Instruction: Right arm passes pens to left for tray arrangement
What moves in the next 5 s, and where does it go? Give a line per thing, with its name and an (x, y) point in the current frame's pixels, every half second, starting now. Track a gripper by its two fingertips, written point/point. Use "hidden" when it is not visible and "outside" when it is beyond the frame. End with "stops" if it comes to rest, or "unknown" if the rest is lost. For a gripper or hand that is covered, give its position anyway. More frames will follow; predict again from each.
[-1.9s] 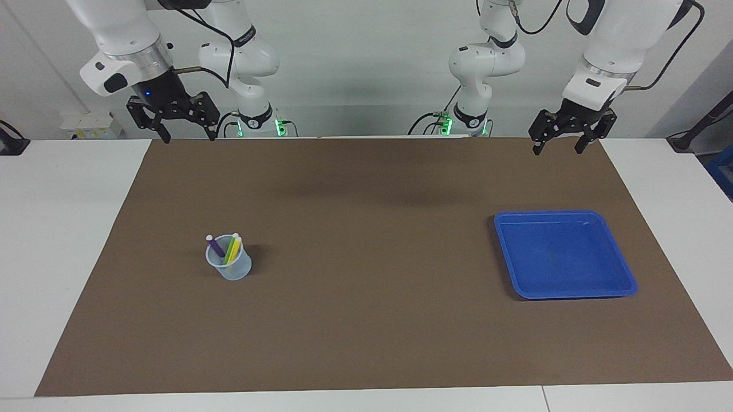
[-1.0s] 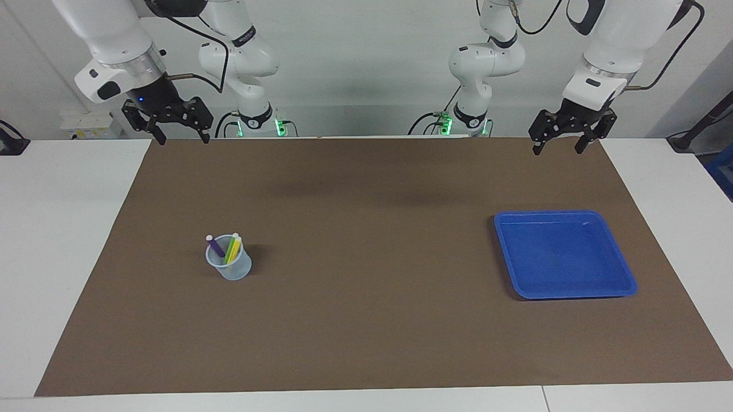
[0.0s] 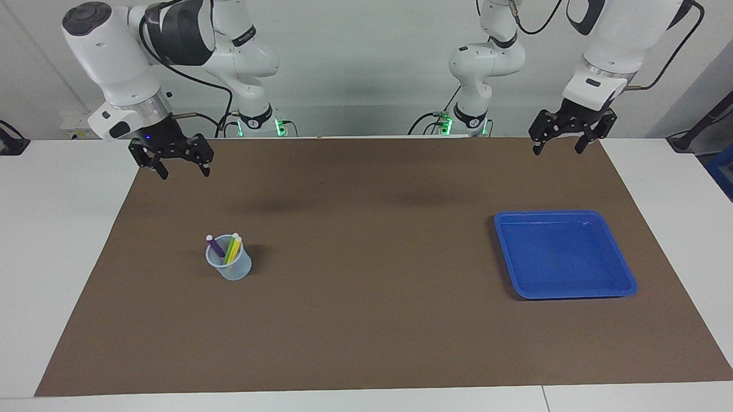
purple pen: (222, 255) (222, 255) (222, 255) (222, 255) (222, 255) (222, 255) (222, 255) (222, 255) (218, 253) (211, 222) (238, 199)
robot's right gripper: (167, 177)/(206, 174) (167, 217)/(204, 215) (182, 236)/(212, 236) (191, 243)/(217, 243) (200, 244)/(223, 245) (204, 243)/(221, 244) (209, 242)/(218, 242) (210, 242)/(216, 242) (201, 239)/(208, 239) (203, 217)/(210, 216) (226, 189)/(234, 188)

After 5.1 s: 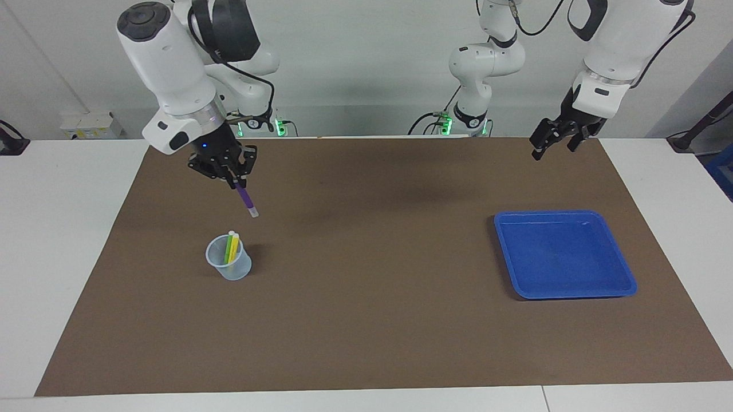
purple pen: (243, 195) (307, 191) (386, 190) (400, 189) (411, 181) (417, 177) stops
robot's left gripper: (538, 157)/(571, 149) (510, 163)/(531, 151) (488, 173)/(491, 154) (481, 182)/(475, 162) (458, 188)/(449, 168) (441, 188)/(433, 169) (437, 194)/(429, 177) (437, 197)/(430, 181) stops
robot's right gripper: (237, 186)/(245, 185) (296, 180)/(303, 180) (377, 177)/(383, 177) (390, 176)/(395, 177) (401, 167)/(405, 169) (407, 163)/(411, 165) stops

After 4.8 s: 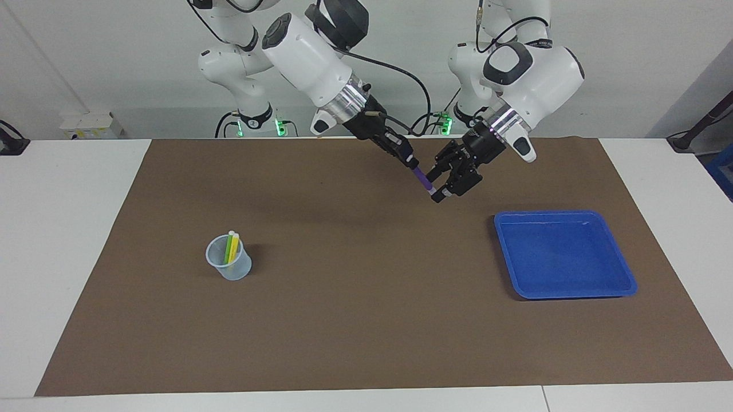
purple pen: (421, 177) (423, 177) (424, 177) (424, 177) (426, 175) (429, 174) (449, 178) (476, 184) (532, 204) (567, 224) (579, 238)
robot's left gripper: (438, 201)/(428, 181) (426, 197)/(422, 187) (425, 197)/(421, 185) (423, 195)/(420, 187) (423, 191)/(421, 187) (426, 189)/(425, 185) (446, 189)/(444, 186) (471, 197)/(473, 195) (534, 212)/(540, 212) (561, 232)/(567, 231) (576, 254)/(581, 253)
robot's right gripper: (412, 164)/(416, 166) (413, 163)/(417, 165) (413, 163)/(417, 165) (413, 163)/(417, 165) (415, 162)/(419, 164) (417, 160)/(422, 162) (392, 161)/(412, 170) (288, 167)/(317, 175) (212, 194)/(248, 194) (214, 212)/(251, 203) (221, 233)/(249, 219)

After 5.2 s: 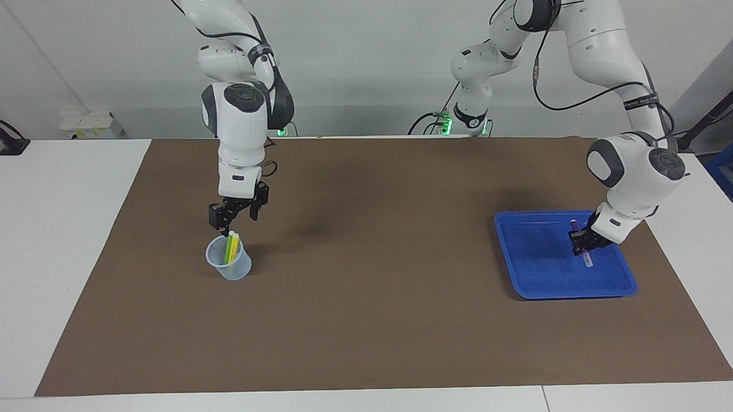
robot's left gripper: (578, 254)/(584, 254) (584, 255)/(590, 255) (583, 255)/(588, 255) (580, 255)/(594, 254) (576, 254)/(601, 253) (574, 255)/(605, 255) (573, 256)/(606, 257) (569, 247)/(600, 246) (564, 241)/(594, 238) (564, 238)/(594, 235) (560, 234)/(589, 231)
robot's right gripper: (226, 235)/(253, 221) (229, 239)/(253, 225) (223, 239)/(245, 226) (223, 239)/(242, 228) (221, 241)/(236, 232) stops

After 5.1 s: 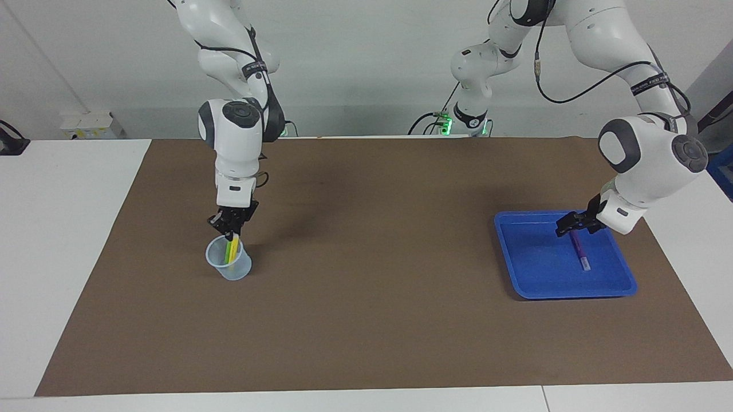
yellow pen: (233, 255) (231, 255) (230, 255) (227, 252) (227, 244) (230, 229) (229, 222) (236, 215) (259, 207) (271, 204) (290, 199)
green pen: (228, 253) (227, 253) (225, 252) (222, 250) (221, 242) (224, 227) (223, 220) (230, 213) (256, 204) (270, 202) (291, 197)
robot's left gripper: (558, 234)/(587, 230) (555, 232)/(583, 228) (554, 232)/(583, 228) (551, 230)/(580, 226) (549, 229)/(578, 225) (549, 229)/(578, 225) (549, 229)/(578, 224) (543, 227)/(571, 222) (519, 212)/(535, 200) (497, 208)/(503, 187) (478, 206)/(480, 180)
robot's right gripper: (230, 240)/(235, 237) (228, 240)/(233, 237) (225, 241)/(231, 237) (222, 237)/(228, 234) (226, 222)/(232, 219) (225, 214)/(232, 210) (225, 202)/(231, 199) (235, 195)/(242, 192) (254, 189)/(261, 186) (272, 184)/(280, 181) (291, 177)/(299, 176)

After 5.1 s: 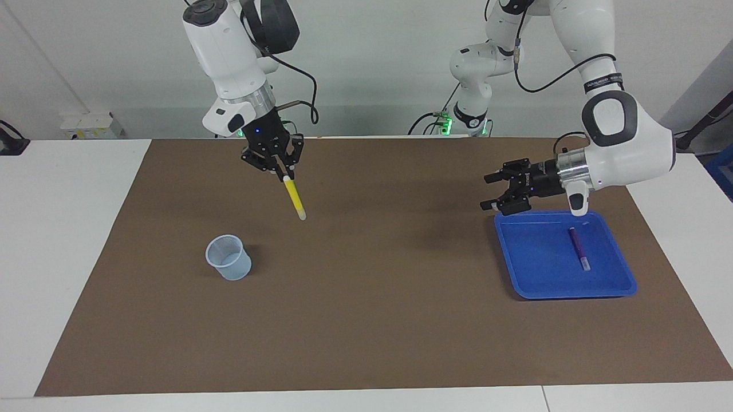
yellow pen: (294, 198) (322, 189) (330, 192) (342, 194) (368, 196) (392, 183) (398, 182) (404, 179) (413, 175) stops
green pen: (295, 196) (324, 187) (334, 187) (348, 188) (374, 189) (399, 179) (405, 177) (412, 174) (420, 170) stops
robot's left gripper: (475, 206)/(477, 180) (476, 207)/(478, 181) (476, 207)/(478, 181) (474, 205)/(476, 179) (460, 192)/(461, 165) (440, 199)/(438, 170) (443, 195)/(436, 167) (423, 198)/(415, 171) (428, 196)/(416, 172) (426, 191)/(416, 172) (424, 185)/(417, 172)
robot's right gripper: (295, 176)/(302, 174) (312, 170)/(318, 170) (321, 170)/(326, 170) (332, 171)/(334, 174) (363, 173)/(365, 177) (385, 161)/(386, 166) (389, 160)/(390, 164) (400, 155)/(401, 159) (408, 152)/(409, 156) stops

